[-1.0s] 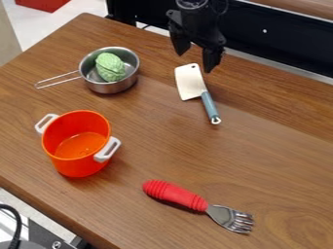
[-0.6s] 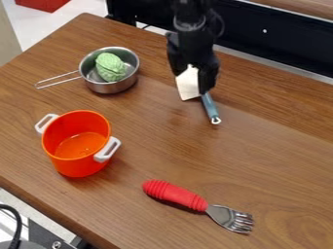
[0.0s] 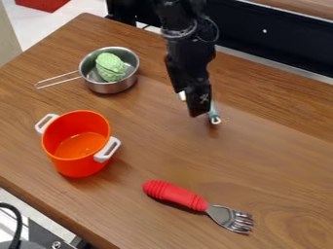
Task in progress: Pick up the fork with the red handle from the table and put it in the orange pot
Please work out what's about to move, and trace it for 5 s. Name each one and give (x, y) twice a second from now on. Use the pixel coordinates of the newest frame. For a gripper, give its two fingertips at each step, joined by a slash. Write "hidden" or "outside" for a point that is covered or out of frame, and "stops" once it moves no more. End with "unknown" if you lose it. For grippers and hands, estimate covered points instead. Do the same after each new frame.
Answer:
fork with red handle: (197, 205) (197, 205) (197, 205) (197, 204) (197, 203) (198, 199) (192, 166) (161, 127) (110, 106) (65, 108) (57, 122)
black robot gripper: (180, 92)/(199, 114) (189, 139)/(184, 170) (183, 171)/(169, 201) (185, 181)/(174, 205) (187, 191)/(178, 209) (190, 192)/(183, 207) (184, 163)/(181, 177) (151, 126)/(152, 139) (99, 104)/(101, 117) (55, 107)/(55, 119) (48, 121)/(47, 133)

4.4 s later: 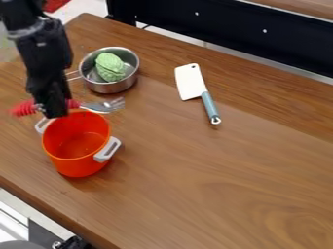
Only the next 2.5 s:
fork with red handle: (67, 106) (59, 120) (50, 134) (47, 141) (46, 143) (46, 146)
black robot gripper: (56, 104)/(57, 116) (49, 118)/(48, 131) (42, 132)/(40, 145) (42, 129)/(39, 144) (46, 116)/(42, 133) (49, 105)/(45, 125)

